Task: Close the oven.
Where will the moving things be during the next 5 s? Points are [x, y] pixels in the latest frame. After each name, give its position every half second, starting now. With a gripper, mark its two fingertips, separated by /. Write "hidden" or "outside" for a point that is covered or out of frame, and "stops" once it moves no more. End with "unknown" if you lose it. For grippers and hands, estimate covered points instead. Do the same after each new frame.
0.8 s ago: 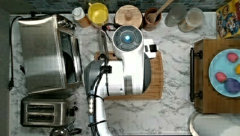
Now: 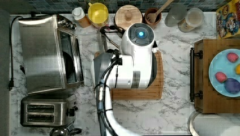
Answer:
gripper: [127, 63]/[124, 61] [123, 53]/[120, 52] [124, 54]/[121, 53] [126, 53]/[123, 52] [121, 57]/[119, 57] [115, 59]/[113, 59] [115, 55]/[113, 54] [114, 51]/[112, 51] [110, 54]/[107, 54] stops

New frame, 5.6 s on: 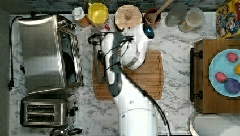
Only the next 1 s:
glass toaster oven door: [89, 57] [82, 57] [74, 58]
gripper: [102, 55]/[100, 55] [89, 53]/[86, 54] [70, 52]/[67, 54]

